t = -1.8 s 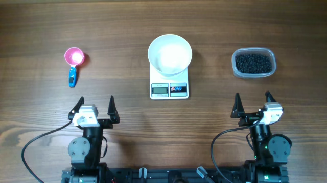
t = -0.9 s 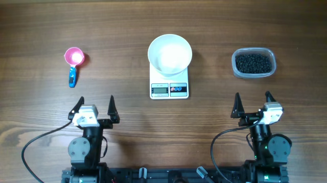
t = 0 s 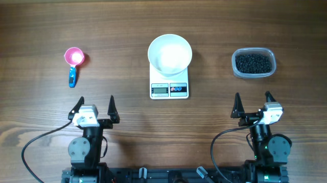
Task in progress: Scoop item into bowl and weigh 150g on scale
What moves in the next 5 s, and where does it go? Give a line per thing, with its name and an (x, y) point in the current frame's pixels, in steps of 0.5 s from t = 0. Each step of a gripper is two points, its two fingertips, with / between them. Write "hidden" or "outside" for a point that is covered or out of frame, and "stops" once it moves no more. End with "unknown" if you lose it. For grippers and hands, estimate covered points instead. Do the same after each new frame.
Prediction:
pink scoop with blue handle: (74, 64) (74, 64) (74, 64) (74, 64) (74, 64) (74, 64) (74, 64) (74, 64) (74, 64) (74, 64) (84, 52)
robot's left gripper: (84, 97)/(111, 96) (84, 97)/(111, 96) (84, 97)/(111, 96) (84, 97)/(112, 96) (85, 94)/(113, 94) (89, 70)/(116, 71) (84, 52)/(105, 49) (49, 67)/(67, 59) (50, 55)/(64, 49) (66, 59)/(79, 56) (72, 59)/(74, 58)
robot's right gripper: (237, 94)/(265, 92) (237, 94)/(265, 92) (237, 94)/(265, 92) (238, 93)/(265, 92) (230, 94)/(256, 90) (227, 70)/(251, 65) (220, 46)/(241, 40) (218, 46)/(238, 40) (218, 46)/(238, 41) stops

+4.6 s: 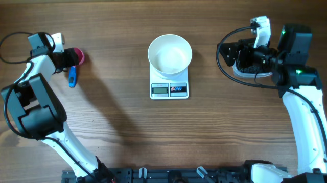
pink scoop with blue handle: (74, 64) (87, 49) (99, 34) (114, 23) (140, 25) (152, 28) (158, 31) (158, 31) (158, 31) (176, 32) (195, 33)
robot's left gripper: (68, 60)/(79, 57) (73, 58)/(73, 58) (64, 36)/(64, 36) (119, 24)/(119, 24) (146, 32)/(146, 32) (151, 36)/(151, 35) (157, 38)/(157, 38) (157, 38)/(157, 38) (157, 41)/(157, 33) (148, 27)/(154, 17) (129, 25)/(138, 21)
robot's right gripper: (218, 46)/(238, 42) (218, 47)/(238, 43) (213, 29)/(230, 27) (165, 32)/(178, 31) (151, 39)/(163, 36) (156, 38)/(167, 36) (160, 41)/(166, 40) (162, 41)/(167, 40) (164, 40)/(165, 40) (179, 35)/(180, 35) (200, 39)/(201, 39)

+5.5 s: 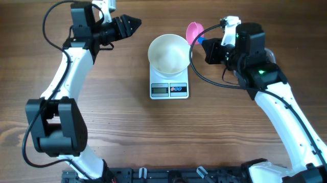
pink scoop with blue handle: (199, 36) (215, 34) (232, 38) (246, 42) (246, 42) stops
robot's left gripper: (132, 25)/(141, 22) (137, 21)/(146, 21) (151, 32)/(160, 34) (189, 91)/(189, 91) (181, 90)/(181, 90) (184, 86)/(184, 86) (178, 89)/(178, 89) (175, 87)/(175, 87) stops
robot's right gripper: (204, 43)/(205, 43) (220, 40)/(221, 40) (234, 44)/(235, 45) (251, 48)/(252, 49) stops

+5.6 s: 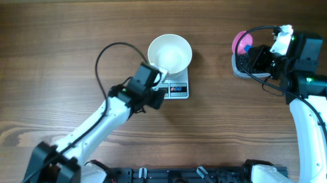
pink scoop with blue handle: (246, 45) (250, 40) (255, 36) (257, 34) (254, 36) (253, 37) (249, 42) (251, 48) (248, 63) (251, 66) (263, 56)
robot's left gripper: (160, 93)/(160, 93) (143, 91)/(143, 91) (143, 92)/(143, 92) (145, 92)/(145, 92) (137, 90)/(152, 102) (135, 89)/(154, 104) stops
robot's right gripper: (250, 51)/(251, 51) (251, 47)/(253, 48) (259, 41)/(260, 41) (260, 40)/(262, 41) (257, 42)/(258, 43) (256, 42)/(257, 43) (254, 47)/(255, 48) (258, 47)/(259, 47) (251, 69)/(253, 69) (253, 71)/(254, 71) (264, 62)/(265, 61)

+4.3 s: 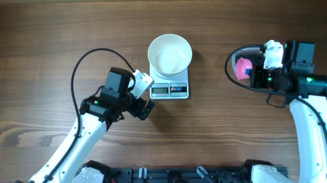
pink scoop with blue handle: (247, 70) (258, 60) (264, 56) (265, 56) (262, 59) (259, 62) (258, 64) (259, 65) (258, 65) (260, 65) (257, 62)
robot's right gripper: (251, 73)/(252, 73) (266, 60)/(268, 60) (266, 59)/(268, 59) (269, 62)/(271, 62) (268, 63)/(269, 63) (253, 70)/(254, 70) (255, 70)/(256, 71) (267, 72)/(267, 72) (259, 71)/(260, 71) (262, 73)/(263, 74) (272, 69)/(272, 70)

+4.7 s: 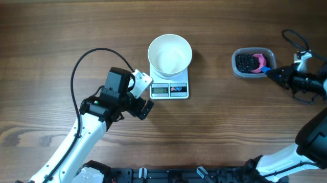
pink scoop with blue handle: (262, 66) (254, 60) (246, 53) (213, 51) (179, 49) (174, 49) (179, 35) (266, 50) (250, 62) (241, 60) (233, 53)
robot's right gripper: (268, 72)/(268, 73) (271, 67)/(272, 68) (256, 62)/(256, 63) (217, 54)/(217, 55) (189, 55)/(190, 55) (180, 61)/(181, 60) (189, 49)/(190, 48) (275, 61)/(276, 61) (251, 67)/(252, 67) (247, 72)/(248, 72) (270, 72)/(271, 72)

